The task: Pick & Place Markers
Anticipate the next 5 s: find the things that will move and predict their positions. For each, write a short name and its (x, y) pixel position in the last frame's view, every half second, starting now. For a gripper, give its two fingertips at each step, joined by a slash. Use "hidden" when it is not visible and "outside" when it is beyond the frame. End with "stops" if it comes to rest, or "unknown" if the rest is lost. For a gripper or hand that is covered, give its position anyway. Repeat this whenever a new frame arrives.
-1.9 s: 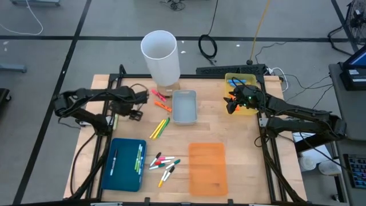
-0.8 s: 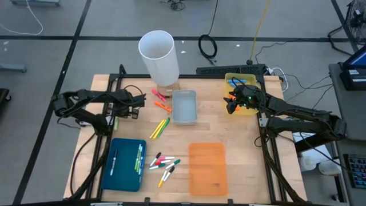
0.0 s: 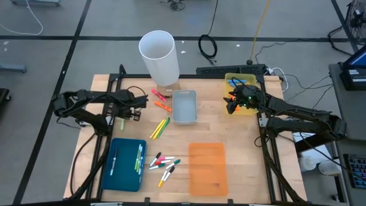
light green highlighter: (122, 122) (123, 122) (126, 122) (132, 121) (159, 112) (180, 108) (200, 113) (205, 115) stops
robot's left gripper: (120, 118)/(122, 118) (118, 118)/(127, 120) (124, 120)/(130, 121) (128, 120)/(130, 121) (154, 117)/(155, 118) (187, 108)/(187, 110) (201, 115)/(201, 117) (207, 115)/(207, 117) (206, 115)/(206, 118) (205, 116)/(205, 119) (201, 120)/(201, 128)
robot's right gripper: (223, 98)/(228, 93) (223, 98)/(228, 94) (223, 99)/(228, 94) (223, 99)/(228, 94) (223, 98)/(227, 94) (213, 105)/(215, 98) (204, 113)/(204, 105) (203, 117)/(203, 109) (201, 115)/(200, 111) stops

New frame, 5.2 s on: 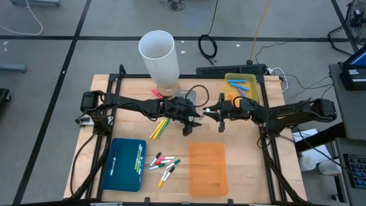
light green highlighter: (205, 113) (219, 104) (233, 94) (233, 94) (233, 94) (234, 94) (235, 94) (236, 94) (236, 94) (236, 94) hidden
orange highlighter: hidden hidden hidden hidden hidden (163, 106) (162, 108) (160, 112) (164, 113) (170, 113) (185, 111)
robot's left gripper: (200, 119)/(201, 127) (196, 117)/(198, 125) (195, 117)/(197, 125) (163, 103)/(169, 109) (160, 105)/(163, 111) (162, 103)/(164, 110) (162, 110)/(164, 116) (162, 115)/(162, 117) (154, 113)/(155, 115) (171, 112)/(172, 114) (188, 110)/(188, 112)
robot's right gripper: (203, 110)/(203, 108) (231, 88)/(233, 87) (234, 88)/(241, 84) (232, 89)/(239, 85) (232, 89)/(239, 85) (228, 90)/(235, 85) (228, 90)/(235, 86) (228, 90)/(235, 86) (228, 90)/(235, 86) (226, 91)/(232, 87) (211, 101)/(213, 95)

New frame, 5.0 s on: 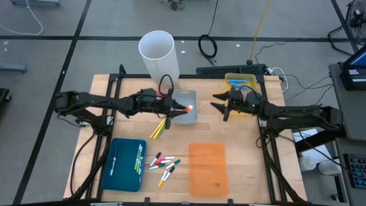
orange highlighter: (185, 111) (192, 113) (193, 113) (193, 114) (194, 112) (222, 97) (231, 95) stops
robot's left gripper: (188, 110)/(188, 112) (195, 111)/(195, 114) (196, 113)/(196, 115) (196, 113)/(196, 115) (195, 108)/(194, 120) (176, 100)/(181, 112) (166, 99)/(172, 108) (165, 99)/(172, 106) (162, 101)/(168, 105) (167, 103)/(170, 105) (167, 99)/(167, 100)
robot's right gripper: (211, 101)/(213, 95) (199, 112)/(199, 104) (193, 115)/(193, 107) (193, 113)/(193, 111) (193, 109)/(194, 107) (218, 93)/(220, 92) (235, 88)/(236, 87) (232, 89)/(240, 85) (231, 90)/(238, 86) stops

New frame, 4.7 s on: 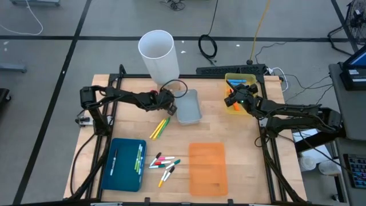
pink highlighter: (158, 95) (158, 95) (157, 95) (158, 95) (158, 95) (158, 95) (158, 97) (157, 114) (158, 121) (158, 117) (157, 116)
white lamp with wooden base: (160, 61) (159, 61) (159, 61) (161, 61) (162, 62) (161, 62) (170, 61) (166, 62) stops
robot's left gripper: (168, 101)/(169, 101) (165, 99)/(166, 99) (159, 106)/(159, 106) (148, 103)/(148, 103) (147, 100)/(147, 100) (147, 87)/(147, 87) (159, 88)/(159, 88) (158, 98)/(158, 98) (155, 114)/(157, 116) (154, 117)/(158, 125) (152, 109)/(156, 117)

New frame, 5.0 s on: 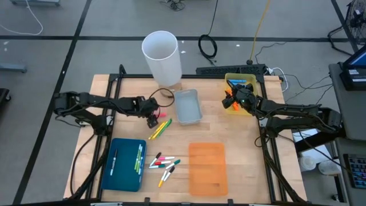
pink highlighter: (157, 116) (158, 116) (158, 119) (167, 115) (180, 111) (191, 113) (202, 114) (211, 104) (234, 97) (234, 96) hidden
robot's left gripper: (152, 109)/(156, 117) (154, 115)/(157, 122) (155, 121)/(156, 123) (163, 115)/(164, 117) (184, 111)/(184, 113) (200, 117)/(200, 119) (201, 116)/(200, 119) (189, 103)/(192, 114) (172, 100)/(178, 111) (171, 102)/(177, 113) (154, 116)/(162, 125)
robot's right gripper: (225, 91)/(232, 86) (225, 91)/(232, 87) (225, 91)/(232, 87) (222, 93)/(229, 88) (207, 107)/(208, 99) (198, 117)/(198, 108) (198, 115)/(198, 113) (207, 99)/(208, 98) (237, 92)/(239, 91) (235, 93)/(242, 90) (229, 93)/(236, 89)

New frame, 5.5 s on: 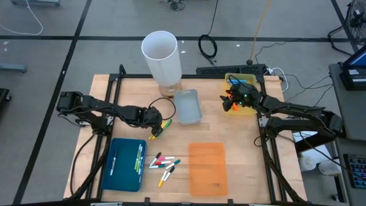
thin yellow marker: (157, 130) (156, 130) (156, 129) (155, 129) (153, 127) (153, 127) (154, 127) (159, 122) (170, 113) (185, 103) hidden
robot's left gripper: (151, 119)/(159, 127) (152, 123)/(159, 132) (152, 124)/(159, 133) (150, 118)/(158, 127) (150, 119)/(157, 128) (149, 123)/(156, 132) (155, 127)/(155, 128) (158, 124)/(159, 125) (176, 112)/(177, 113) (188, 101)/(189, 102) (188, 97)/(190, 100)

